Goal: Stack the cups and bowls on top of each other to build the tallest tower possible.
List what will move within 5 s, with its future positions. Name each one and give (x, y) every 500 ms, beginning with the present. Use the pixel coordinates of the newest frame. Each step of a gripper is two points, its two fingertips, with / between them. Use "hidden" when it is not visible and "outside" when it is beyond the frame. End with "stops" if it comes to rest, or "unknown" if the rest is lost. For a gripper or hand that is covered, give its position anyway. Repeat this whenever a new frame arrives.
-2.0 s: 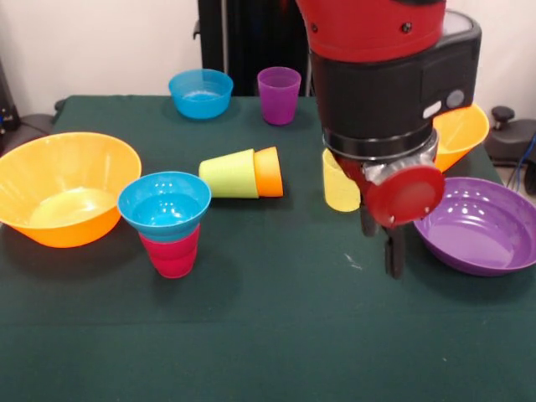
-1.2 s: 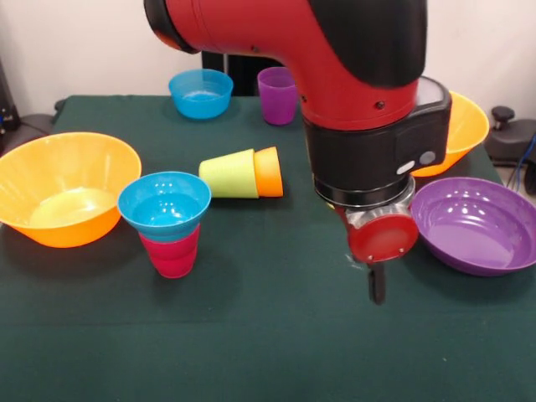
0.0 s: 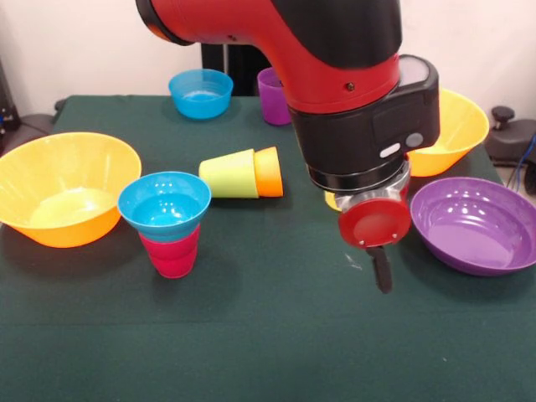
gripper: (379, 284)/(371, 254) (410, 283)/(405, 252) (462, 275)/(452, 245) (482, 259)/(472, 230) (459, 250)/(452, 222) (432, 260)/(428, 232) (411, 289)/(408, 261) (408, 300)/(409, 291) (422, 304)/(422, 304) (421, 321)/(421, 309) (389, 334)/(393, 303)

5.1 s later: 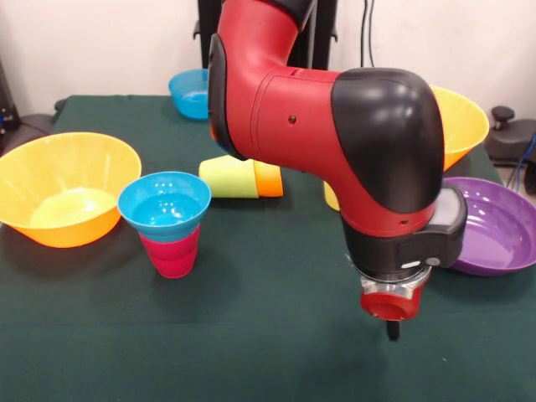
gripper: (391, 333)/(395, 302) (403, 314)/(407, 283) (425, 266)/(428, 235) (450, 234)/(453, 203) (469, 231)/(469, 201) (453, 256)/(454, 227) (421, 276)/(423, 249) (416, 262)/(419, 235) (412, 244)/(416, 217) (401, 240)/(407, 213) (367, 245)/(376, 218)

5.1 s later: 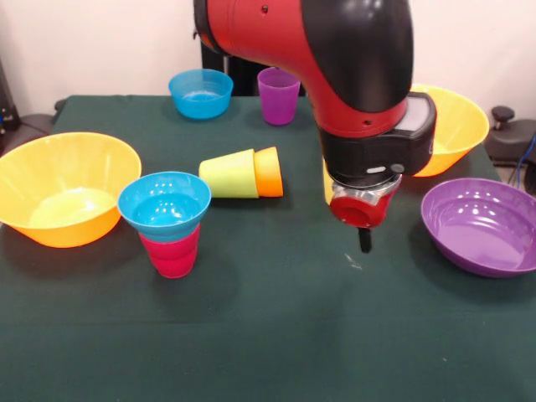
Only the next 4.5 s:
purple shallow bowl: (487, 228) (487, 228) (487, 228) (487, 228) (487, 228) (487, 228) (487, 228) (487, 228) (487, 228) (472, 224)
gripper: (364, 245)/(374, 219) (375, 248)/(384, 222) (404, 239)/(404, 239) (418, 240)/(418, 240) (423, 256)/(429, 228) (420, 253)/(427, 226) (431, 243)/(439, 217) (438, 248)/(446, 224) (427, 248)/(437, 224) (397, 237)/(410, 216)

